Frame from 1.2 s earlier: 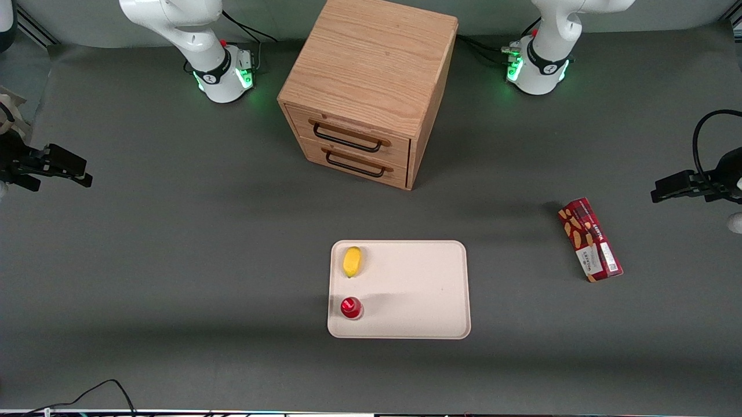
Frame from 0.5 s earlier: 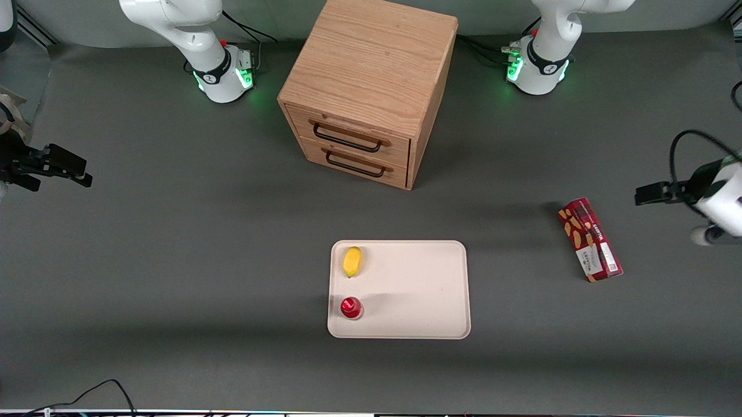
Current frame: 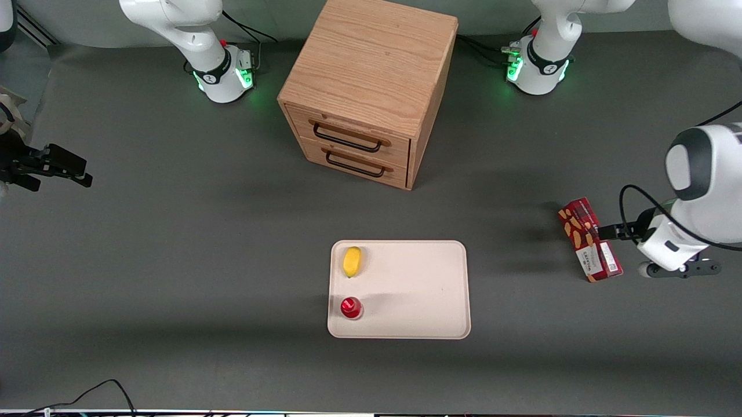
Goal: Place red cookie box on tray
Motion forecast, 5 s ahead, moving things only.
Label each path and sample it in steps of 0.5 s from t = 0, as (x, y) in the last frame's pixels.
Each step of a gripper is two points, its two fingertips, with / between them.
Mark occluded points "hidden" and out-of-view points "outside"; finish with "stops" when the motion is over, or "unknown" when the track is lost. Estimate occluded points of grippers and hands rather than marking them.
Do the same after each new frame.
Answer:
red cookie box: (590, 240) (590, 240) (590, 240) (592, 237) (616, 220) (640, 197) (580, 208) (458, 256) (443, 276) (441, 281) (441, 281)
gripper: (603, 235)/(643, 232) (585, 247)/(620, 244) (579, 250)/(608, 246) (588, 250)/(596, 249) (610, 236)/(617, 235) (658, 200)/(667, 200) (560, 220)/(568, 219) (462, 274)/(469, 271) (447, 288)/(453, 286) (442, 288)/(448, 287) (438, 293)/(456, 288)

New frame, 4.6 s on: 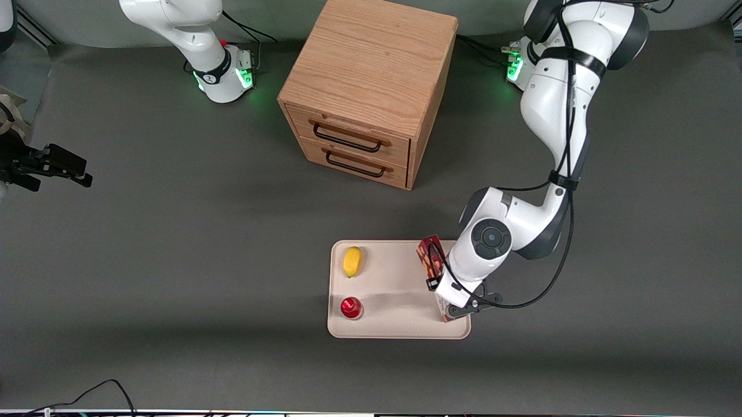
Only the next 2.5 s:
gripper: (442, 289)/(448, 287) (437, 293)/(457, 288) (438, 281)/(472, 271) (503, 242)/(546, 235) (613, 201)/(660, 196) (671, 164)/(723, 161)

